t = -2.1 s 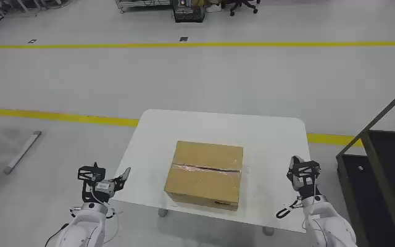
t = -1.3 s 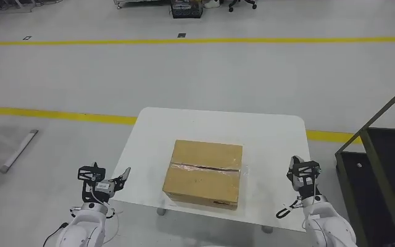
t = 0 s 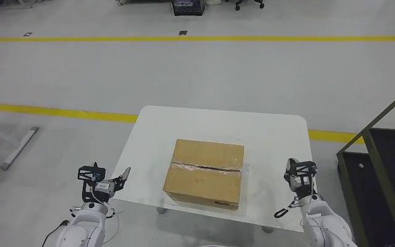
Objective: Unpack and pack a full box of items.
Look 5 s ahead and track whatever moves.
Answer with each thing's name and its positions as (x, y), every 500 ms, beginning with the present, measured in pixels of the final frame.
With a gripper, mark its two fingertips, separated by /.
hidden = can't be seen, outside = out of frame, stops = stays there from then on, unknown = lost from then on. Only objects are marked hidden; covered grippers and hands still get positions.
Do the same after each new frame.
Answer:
left gripper: (96, 162)/(130, 167) (96, 162)/(130, 167) (96, 162)/(130, 167) (102, 158)/(136, 165) (127, 147)/(160, 160) (162, 141)/(193, 162) (191, 140)/(217, 167) (214, 140)/(237, 168) (224, 144)/(245, 172) (245, 156)/(257, 182) (253, 163)/(249, 186)
right gripper: (289, 159)/(292, 159) (259, 170)/(262, 169) (243, 170)/(245, 170) (255, 163)/(258, 163) (288, 155)/(290, 155) (304, 154)/(307, 154) (306, 155)/(308, 155) (307, 156)/(309, 156) (304, 156)/(307, 156) (304, 156)/(307, 156) (307, 159)/(310, 159)

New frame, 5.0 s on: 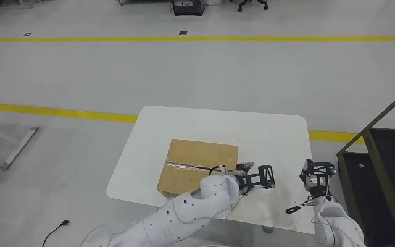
clear packing tape: (203, 168) (203, 168) (203, 168) (200, 167) (187, 165) (173, 162) (163, 160) (155, 160) (151, 159) (148, 159) (145, 159)
left gripper: (254, 164)/(248, 186) (250, 165)/(246, 181) (247, 165)/(244, 175) (238, 165)/(236, 168) (207, 157)/(207, 160) (176, 150)/(178, 152) (153, 145)/(156, 146) (135, 141)/(138, 142) (129, 140)/(132, 141) (129, 141)/(131, 142) (117, 141)/(120, 142)
right gripper: (307, 159)/(310, 159) (307, 159)/(309, 159) (306, 158)/(309, 158) (301, 158)/(304, 158) (279, 158)/(281, 158) (257, 159)/(259, 158) (244, 159)/(247, 158) (237, 160)/(240, 159) (234, 157)/(236, 156) (231, 154)/(234, 153) (221, 159)/(224, 158)

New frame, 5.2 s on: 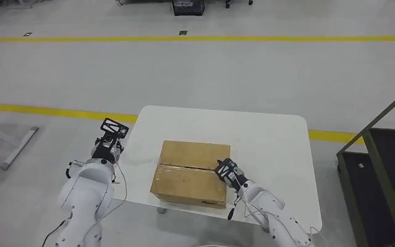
brown cardboard box: (192, 174) (192, 174) (192, 175) (191, 175) (191, 175) (191, 175) (192, 173) (193, 169) (193, 165) (198, 167) (205, 172)
clear packing tape: (144, 159) (154, 162) (160, 168) hidden (159, 170) (159, 170) hidden hidden hidden hidden hidden
left gripper: (113, 141)/(115, 143) (86, 135)/(107, 139) (97, 129)/(127, 143) (165, 134)/(184, 160) (205, 144)/(211, 172) (200, 144)/(203, 171) (194, 144)/(197, 167) (194, 146)/(197, 163) (194, 148)/(196, 159) (199, 149)/(199, 156) (206, 149)/(206, 155)
right gripper: (217, 161)/(220, 160) (218, 160)/(220, 159) (225, 154)/(228, 152) (255, 148)/(257, 147) (275, 151)/(277, 151) (277, 154)/(280, 154) (278, 154)/(281, 153) (279, 153)/(282, 152) (280, 152)/(283, 152) (283, 151)/(285, 150) (286, 150)/(288, 149)

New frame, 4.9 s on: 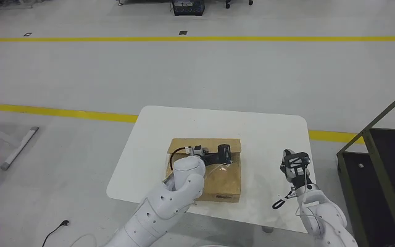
brown cardboard box: (203, 170) (212, 180) (212, 177) (212, 174) stops
left gripper: (204, 149)/(204, 154) (213, 152)/(211, 158) (210, 118)/(209, 138) (210, 104)/(208, 129) (210, 110)/(208, 134) (211, 110)/(209, 134) (206, 110)/(209, 136) (194, 120)/(205, 147) (181, 135)/(198, 162) (187, 139)/(204, 166) (193, 143)/(209, 171)
right gripper: (285, 149)/(288, 149) (289, 152)/(292, 151) (291, 154)/(294, 153) (292, 155)/(294, 154) (292, 154)/(295, 153) (291, 153)/(294, 152) (288, 152)/(290, 151) (270, 145)/(272, 144) (244, 133)/(246, 132) (248, 131)/(250, 130) (252, 129)/(254, 128)

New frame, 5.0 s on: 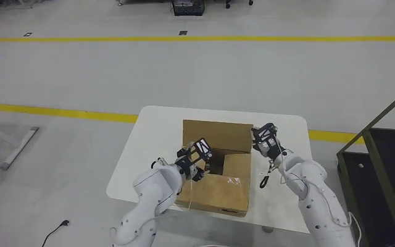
left gripper: (193, 143)/(209, 171) (207, 156)/(223, 184) (218, 164)/(235, 192) (217, 167)/(230, 192) (216, 170)/(226, 193) (216, 172)/(224, 194) (216, 177)/(223, 189) (219, 174)/(223, 177) (221, 166)/(226, 169) (218, 168)/(224, 181) (216, 166)/(223, 187)
right gripper: (252, 129)/(254, 128) (268, 146)/(271, 145) (278, 162)/(281, 162) (277, 165)/(279, 164) (275, 167)/(277, 166) (274, 168)/(276, 167) (274, 168)/(276, 167) (274, 167)/(277, 165) (277, 165)/(279, 164) stops

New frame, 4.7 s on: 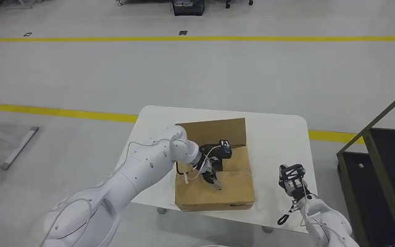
left gripper: (215, 169)/(221, 190) (217, 165)/(224, 185) (212, 137)/(225, 161) (187, 135)/(207, 159) (177, 132)/(199, 157) (173, 130)/(195, 155) stops
right gripper: (280, 165)/(283, 165) (277, 165)/(280, 164) (273, 164)/(276, 162) (270, 165)/(273, 162) (263, 166)/(266, 163) (255, 168)/(259, 163) (247, 173)/(258, 163) (240, 175)/(250, 165) (237, 179)/(246, 168) (234, 182)/(241, 170) (235, 172)/(237, 169)

